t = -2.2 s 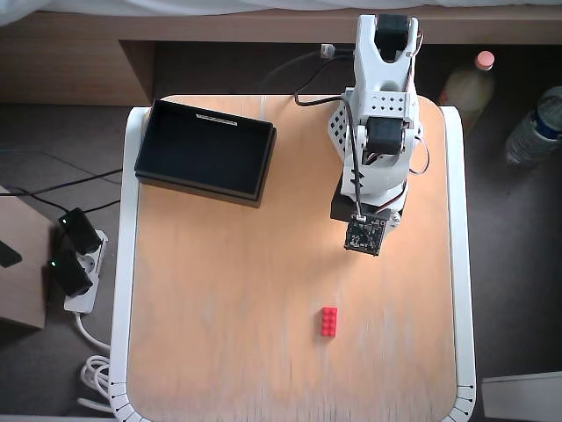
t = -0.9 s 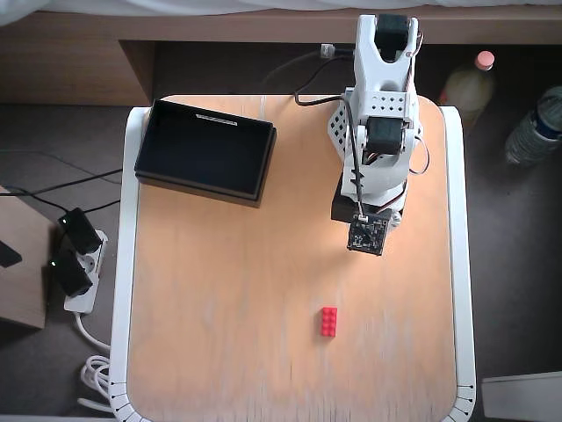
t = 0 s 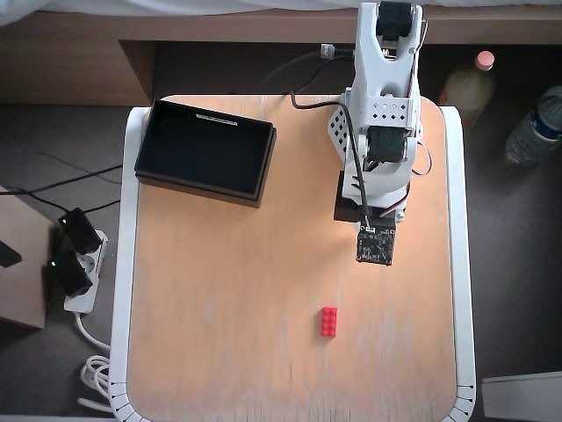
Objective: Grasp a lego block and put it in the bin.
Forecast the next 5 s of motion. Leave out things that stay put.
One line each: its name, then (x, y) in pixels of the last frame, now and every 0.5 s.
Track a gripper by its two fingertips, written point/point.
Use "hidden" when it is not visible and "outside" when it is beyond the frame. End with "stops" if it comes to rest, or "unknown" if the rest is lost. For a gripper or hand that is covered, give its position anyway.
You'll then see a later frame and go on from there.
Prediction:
red lego block: (328, 322) (328, 322) (328, 322) (328, 322) (328, 322) hidden hidden hidden hidden hidden (250, 202)
white robot gripper: (363, 241)/(371, 242) (341, 270)/(352, 272) (329, 285)/(347, 290) (316, 301)/(343, 308) (311, 312)/(342, 320) (317, 317)/(348, 324) (319, 318)/(346, 324) (318, 317)/(338, 322) (307, 302)/(323, 308) (282, 264)/(296, 273) (246, 196)/(255, 208)

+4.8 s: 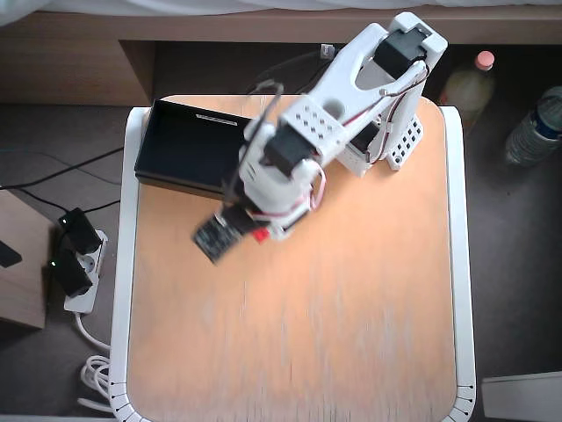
red lego block: (264, 229) (229, 160) hidden hidden (204, 167) hidden hidden (204, 167) stops
white robot gripper: (259, 224)/(270, 235) (227, 153)/(233, 169) (220, 130)/(220, 147) (210, 131)/(211, 154) (201, 133)/(201, 160) (199, 166)/(204, 195) (208, 210)/(220, 236) (266, 248)/(280, 260) (324, 254)/(334, 256) (344, 256)/(353, 257) (346, 255)/(354, 256)

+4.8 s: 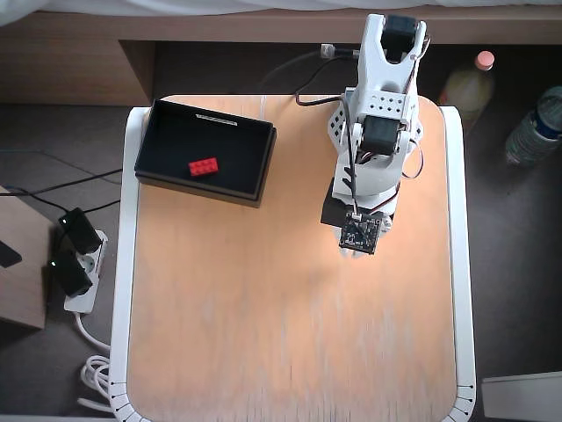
white robot gripper: (346, 256)/(354, 257) (347, 253)/(355, 255) (349, 247)/(356, 249) stops

